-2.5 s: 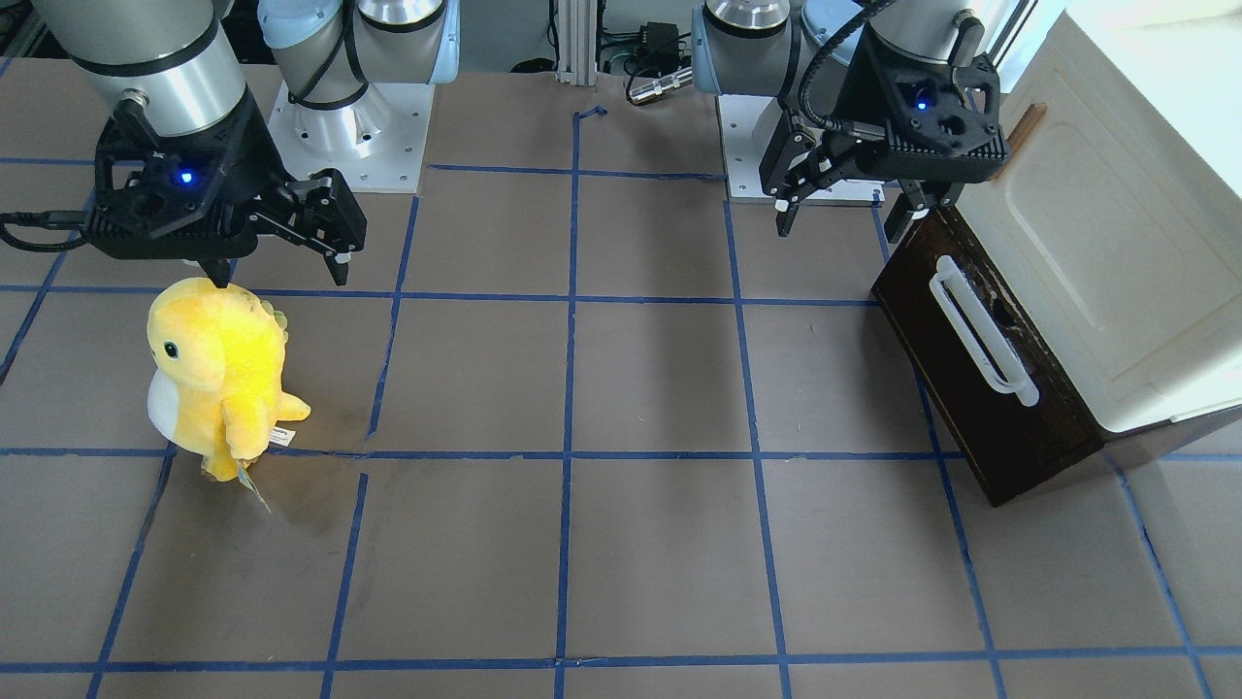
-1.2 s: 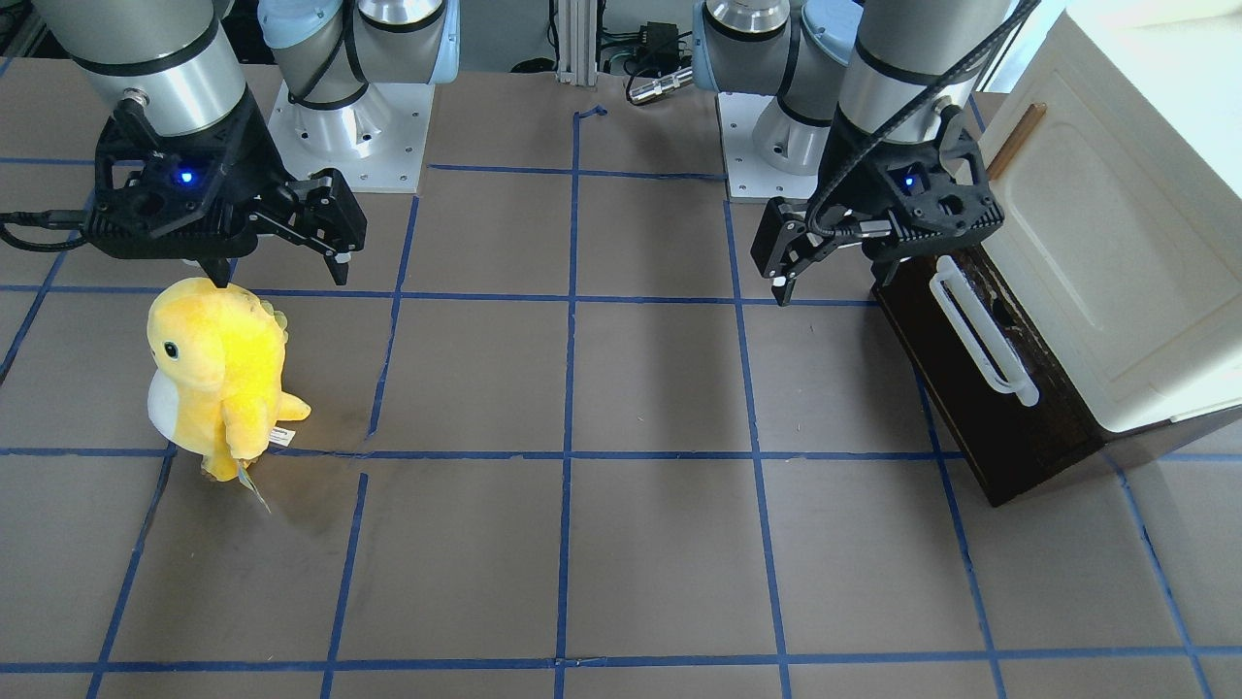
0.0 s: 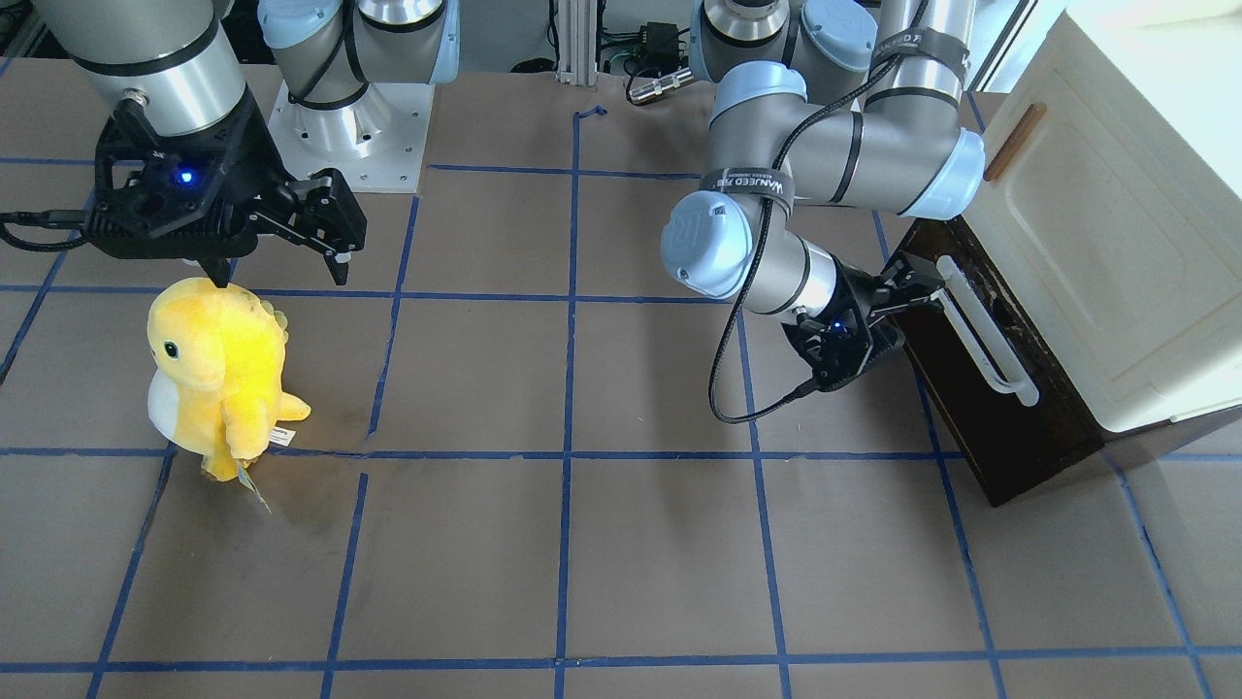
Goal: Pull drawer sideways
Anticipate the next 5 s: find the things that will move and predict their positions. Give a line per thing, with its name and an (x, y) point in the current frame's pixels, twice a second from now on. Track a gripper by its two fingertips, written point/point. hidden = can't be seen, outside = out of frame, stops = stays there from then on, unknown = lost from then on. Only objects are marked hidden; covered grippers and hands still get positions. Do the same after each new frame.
right gripper: (908, 346)/(943, 289) (931, 354)/(959, 305) (946, 357)/(971, 312) (957, 356)/(981, 315) (967, 355)/(990, 317) (969, 356)/(993, 320) (971, 357)/(996, 323) (977, 357)/(1001, 324) (986, 354)/(1007, 325) (986, 349)/(1002, 327) (986, 344)/(996, 330)

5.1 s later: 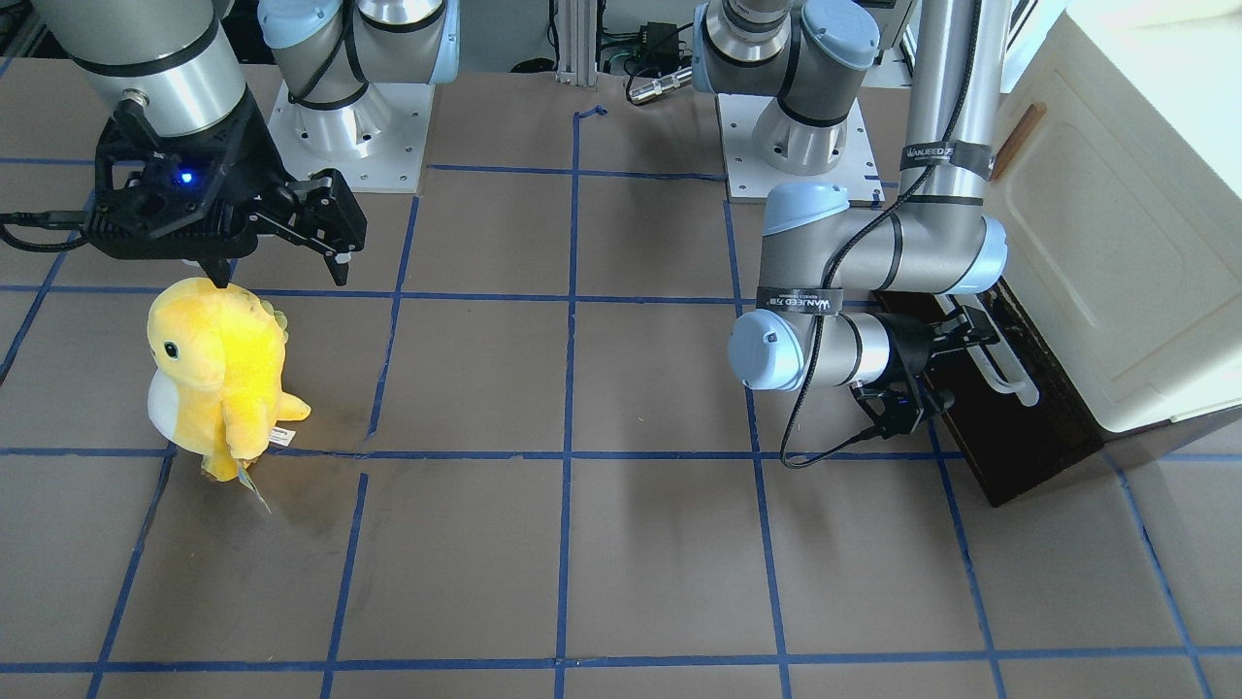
right gripper: (986, 344)/(996, 330) (986, 343)/(994, 331) (986, 342)/(992, 332) (986, 342)/(992, 332) (985, 342)/(990, 332) (984, 342)/(990, 332) (984, 342)/(990, 332) (983, 342)/(989, 333) (979, 346)/(985, 336) (975, 349)/(981, 340) (967, 352)/(973, 342)

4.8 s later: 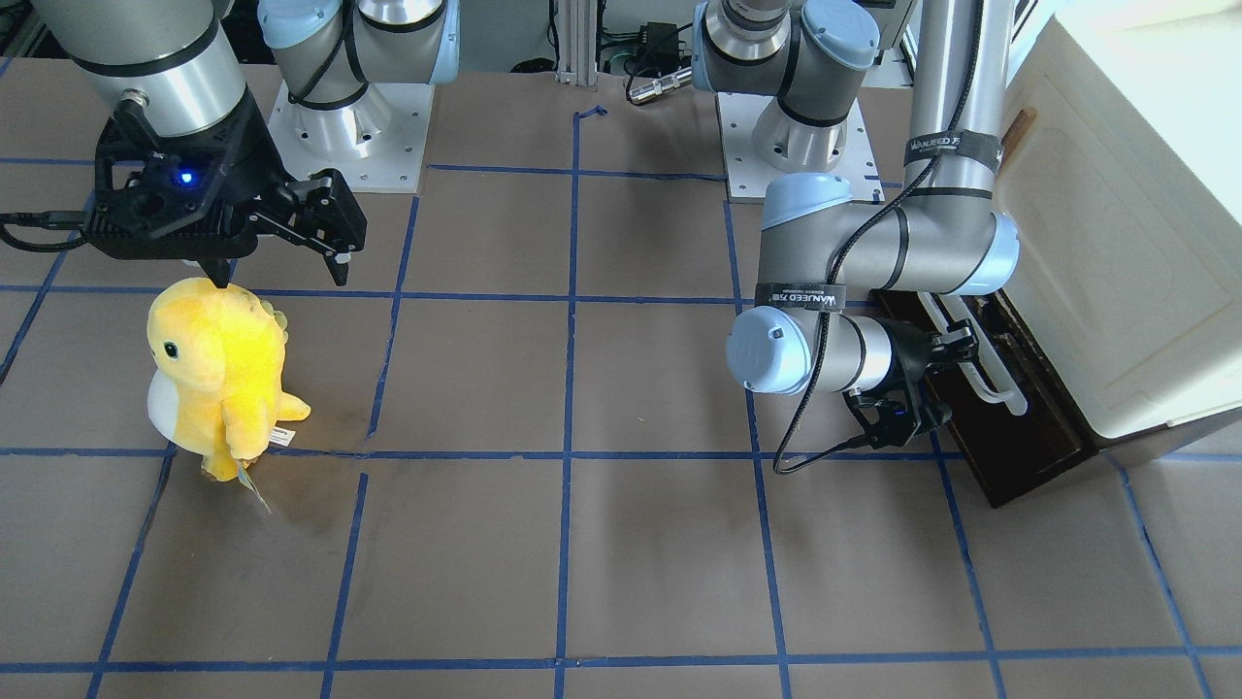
dark brown drawer with white handle: (1062, 332) (1049, 335) (1037, 338) (1022, 342) (1007, 345) (1001, 346) (996, 348) (992, 349) stops
right gripper: (972, 351)/(978, 342) (958, 352)/(964, 343) (944, 354)/(950, 344) (928, 356)/(934, 347) (912, 359)/(918, 349) (906, 360)/(912, 350) (901, 361)/(906, 351) (896, 362)/(902, 352) (892, 363)/(898, 353) (888, 364)/(897, 351) (883, 367)/(907, 342)

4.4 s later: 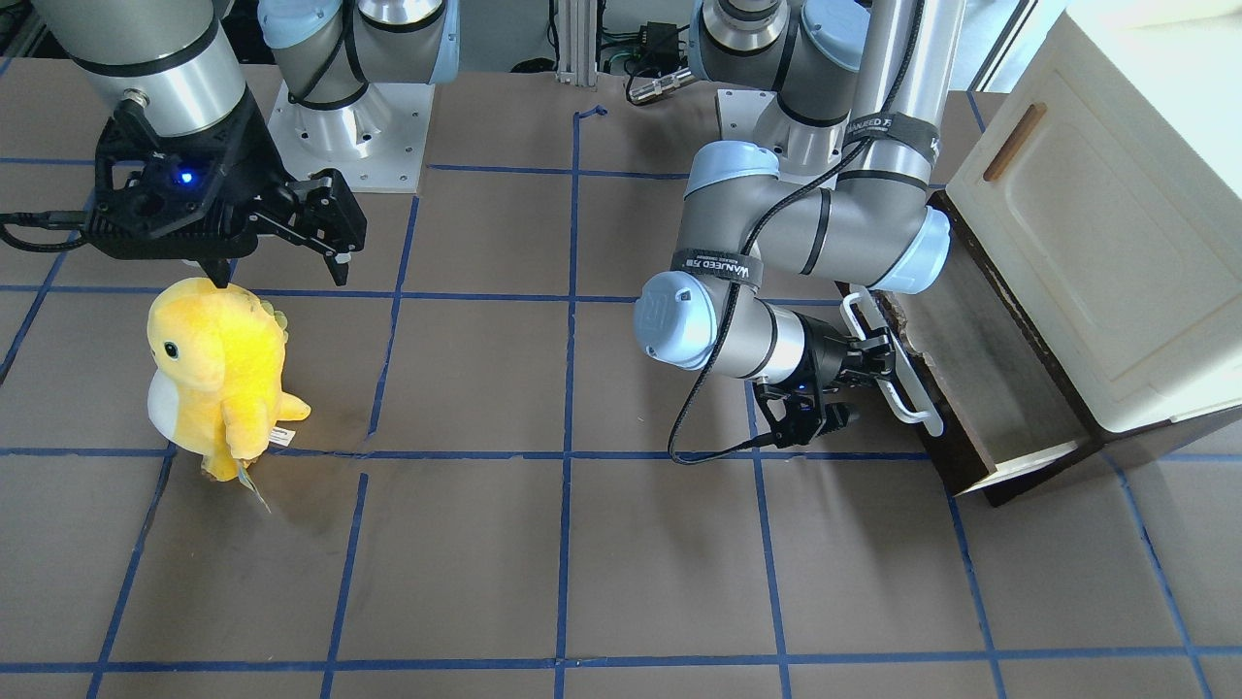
right gripper: (889, 363)/(895, 353) (884, 366)/(905, 344) (879, 369)/(915, 335) (852, 339)/(913, 308) (803, 278)/(900, 267) (788, 246)/(898, 244) (795, 232)/(905, 233) stops

